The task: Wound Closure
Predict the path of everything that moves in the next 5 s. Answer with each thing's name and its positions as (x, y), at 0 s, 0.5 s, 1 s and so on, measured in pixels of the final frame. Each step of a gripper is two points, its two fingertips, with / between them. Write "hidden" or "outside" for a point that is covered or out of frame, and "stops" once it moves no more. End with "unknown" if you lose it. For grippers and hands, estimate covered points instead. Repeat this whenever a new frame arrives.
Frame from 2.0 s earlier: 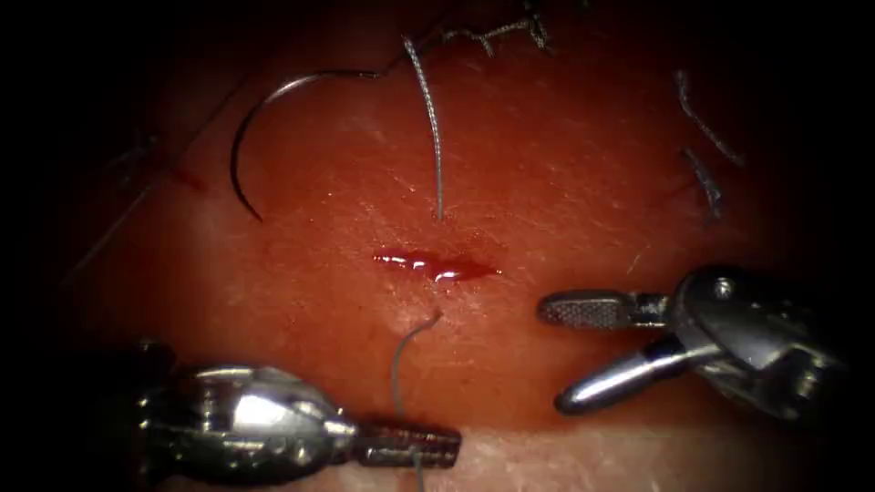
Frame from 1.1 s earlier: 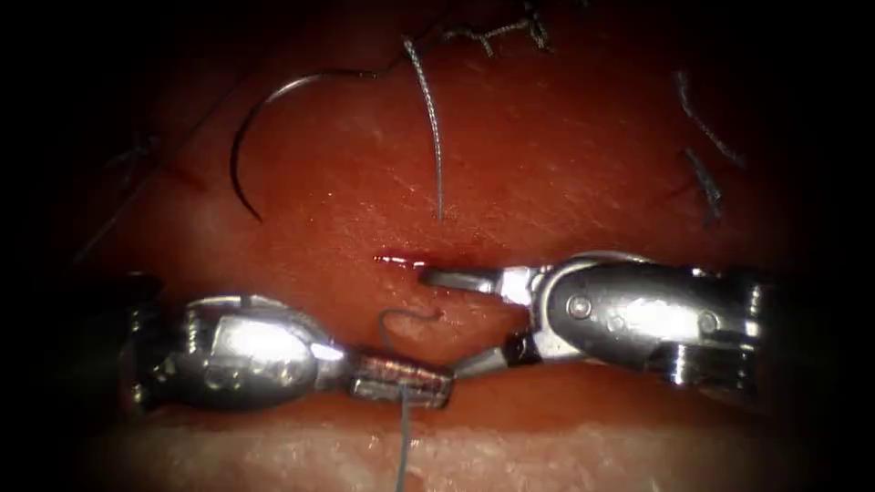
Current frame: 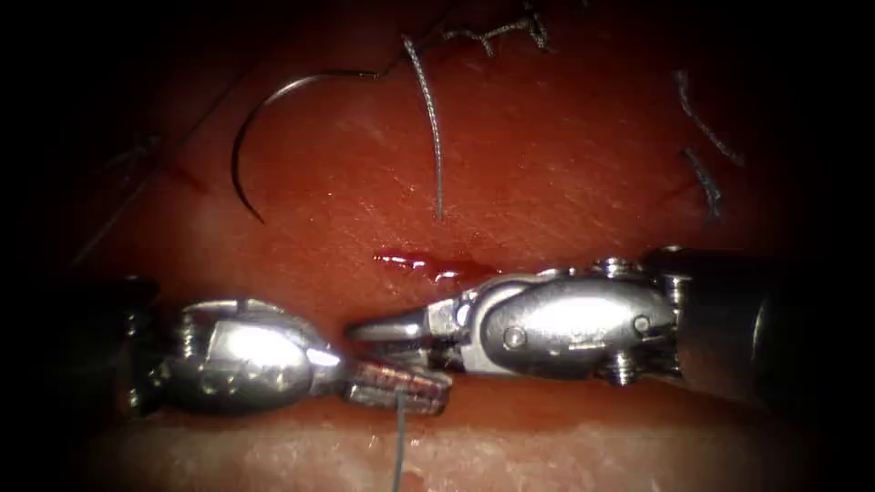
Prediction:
blue braided suture thread: (431, 273) (431, 273) (431, 275) (431, 276) (438, 271) (446, 267) (443, 260) (442, 260) (440, 260) (436, 257) (413, 254)
left gripper: (450, 384)/(443, 409) (448, 383)/(441, 405) (449, 376)/(436, 415) (453, 368)/(431, 428) (433, 294)/(404, 426) (413, 220)/(377, 425) (454, 235)/(416, 432) (394, 268)/(357, 415) (434, 340)/(389, 469) (451, 411)/(438, 455) (413, 387)/(409, 409)
right gripper: (346, 331)/(358, 355) (363, 344)/(373, 364) (362, 336)/(368, 353) (355, 321)/(358, 336) (412, 252)/(412, 267) (468, 183)/(465, 198) (462, 197)/(461, 210) stops

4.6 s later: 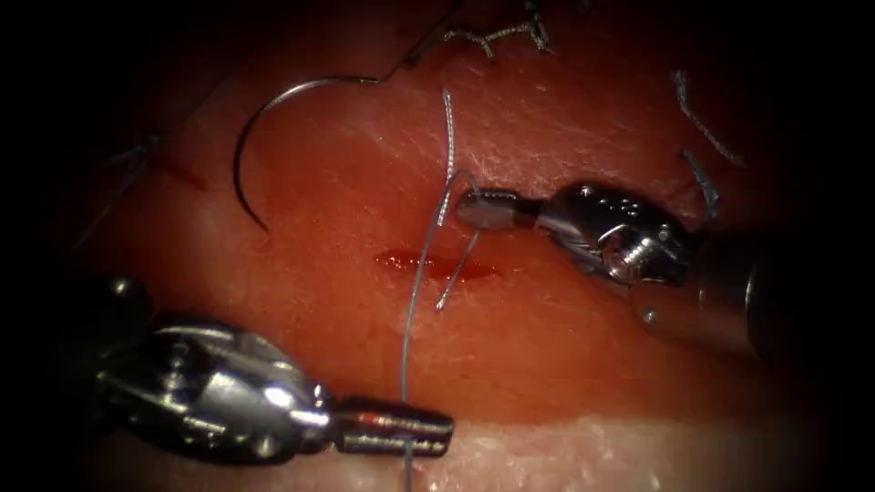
blue braided suture thread: (435, 257) (407, 253) (367, 230) (336, 212) (349, 213) (385, 221) (407, 233) (429, 244) (435, 252) (442, 261) (418, 271)
left gripper: (454, 425)/(448, 448) (403, 377)/(399, 399) (329, 307)/(326, 331) (270, 252)/(269, 276) (286, 256)/(285, 280) (342, 276)/(341, 297) (398, 301)/(396, 322) (453, 326)/(451, 347) (462, 359)/(458, 381) (456, 378)/(452, 403) (410, 304)/(406, 333)
right gripper: (458, 201)/(458, 213) (461, 201)/(461, 213) (462, 239)/(468, 295) (476, 254)/(487, 345) (521, 178)/(526, 253) (468, 126)/(468, 144) (417, 135)/(416, 152) (366, 144)/(364, 160) (360, 137)/(351, 179) (380, 129)/(363, 202) (377, 167)/(362, 244)

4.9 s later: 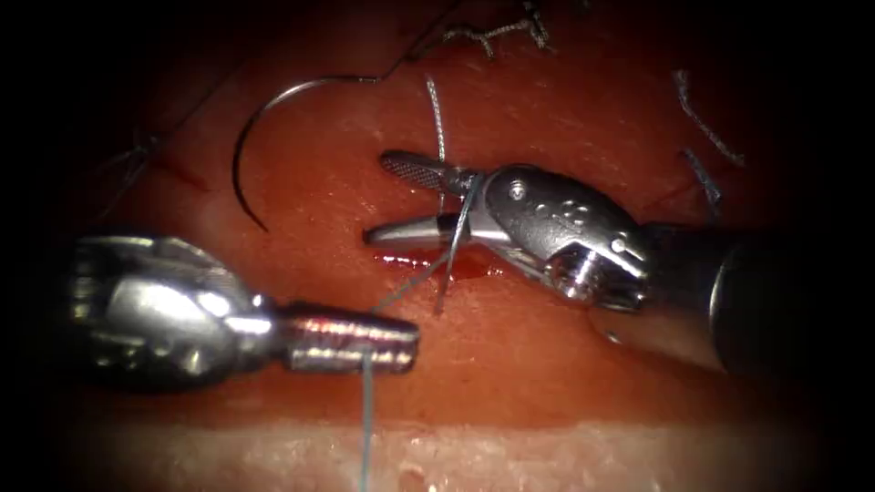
blue braided suture thread: (427, 271) (386, 273) (432, 251) (429, 259) (426, 266) (421, 271) (413, 260) (417, 251) (427, 257) (437, 262) (437, 260)
left gripper: (418, 333)/(414, 362) (379, 186)/(373, 215) (470, 74)/(469, 98) (453, 94)/(452, 116) (436, 114)/(434, 133) (424, 142)/(421, 160) (391, 176)/(387, 195) (402, 200)/(396, 219) (424, 223)/(419, 244) (446, 247)/(442, 269) (448, 242)/(444, 261)
right gripper: (380, 160)/(365, 236) (366, 195)/(351, 276) (349, 219)/(338, 302) (341, 233)/(337, 321) (334, 247)/(337, 340) (343, 231)/(349, 325) (365, 189)/(366, 276) (396, 145)/(399, 219) (417, 144)/(409, 210) (437, 144)/(418, 201) (445, 141)/(411, 187)

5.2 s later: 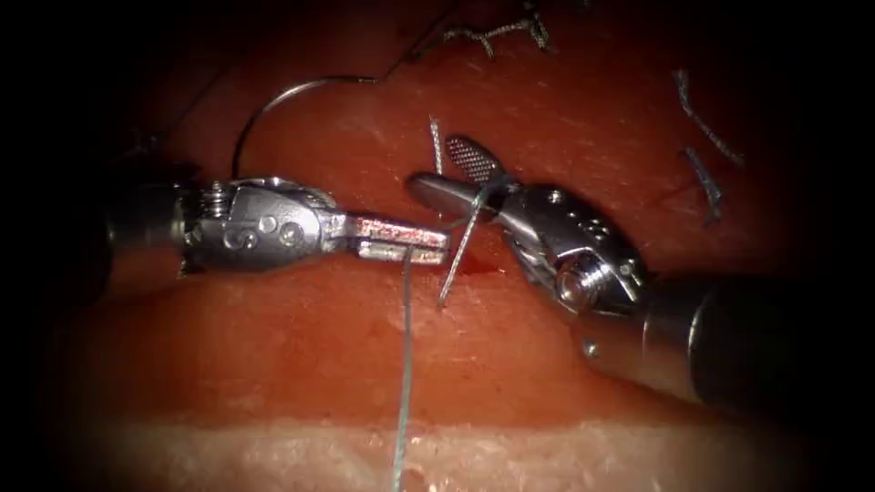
blue braided suture thread: (437, 260) (437, 260) (428, 255) (412, 245) (425, 235) (462, 232) (458, 246) (443, 263) (436, 268) (430, 275) (430, 278)
left gripper: (448, 239)/(444, 258) (443, 245)/(439, 265) (420, 236)/(416, 256) (389, 165)/(386, 184) (372, 101)/(370, 119) outside outside outside outside outside outside
right gripper: (448, 139)/(407, 182) (425, 157)/(417, 171) (411, 160)/(404, 173) (400, 174)/(394, 188) (401, 203)/(395, 218) (409, 235)/(403, 250) (426, 267)/(419, 281) (435, 309)/(428, 324) (411, 334)/(404, 349) (383, 360)/(376, 376) (376, 378)/(370, 394)

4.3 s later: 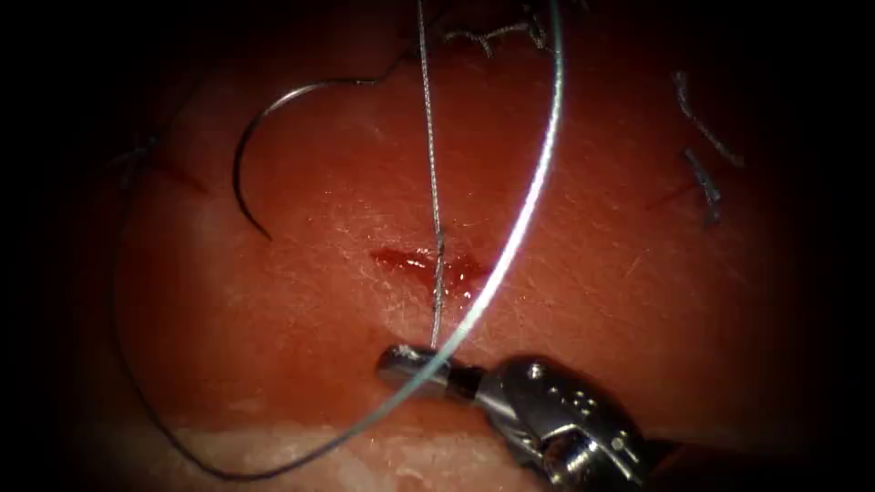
blue braided suture thread: (431, 273) (430, 276) (429, 280) (403, 267) (398, 247) (370, 247) (361, 261) (380, 269) (398, 274) (417, 278) (418, 288)
curved suture needle: (279, 123) (278, 125) (278, 128) (279, 126) (280, 124) (280, 124) (280, 124) (281, 120) (283, 113) (285, 107) (284, 104)
left gripper: outside outside outside outside (338, 1)/(338, 16) (351, 85)/(350, 109) (332, 225)/(331, 253) (328, 269)/(328, 293) (353, 249)/(353, 270) (378, 228)/(378, 246) (376, 222)/(376, 238)
right gripper: (386, 353)/(379, 369) (379, 371)/(372, 387) (372, 389)/(366, 405) (360, 429)/(370, 463) (383, 399)/(392, 474) (350, 303)/(348, 385) (309, 169)/(295, 241) (328, 132)/(324, 206) (366, 171)/(386, 247) (404, 211)/(449, 289) (424, 272)/(486, 341)

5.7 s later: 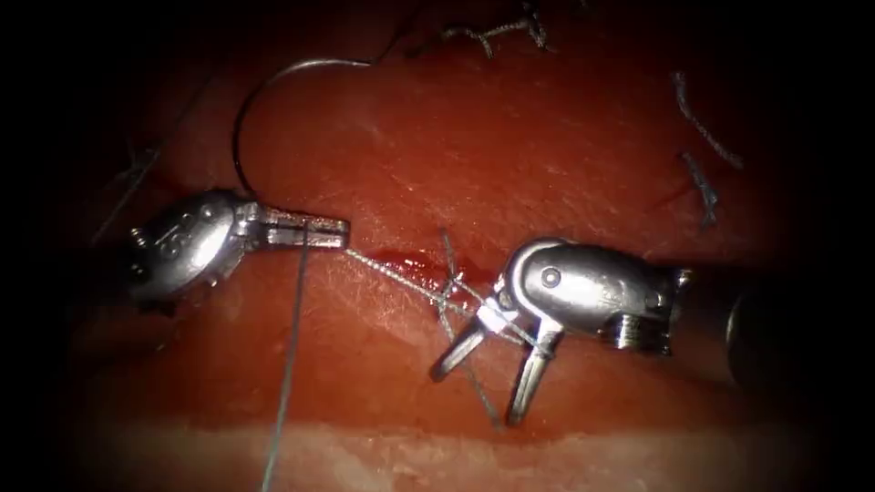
blue braided suture thread: (403, 307) (383, 321) (376, 314) (372, 314) (372, 312) (366, 312) (399, 335) (424, 319) stops
left gripper: (349, 227)/(347, 243) (317, 241)/(314, 257) (308, 245)/(306, 261) (301, 261)/(299, 277) (299, 261)/(298, 277) (297, 273)/(295, 290) (325, 413)/(324, 432) outside outside outside outside
right gripper: (435, 376)/(513, 422) (425, 417)/(465, 439) (429, 417)/(447, 425) (435, 403)/(448, 411) (432, 400)/(446, 409) (440, 333)/(453, 343) (461, 275)/(472, 287) (431, 219)/(440, 234) (416, 171)/(422, 186) (412, 164)/(418, 178) (412, 176)/(418, 190)

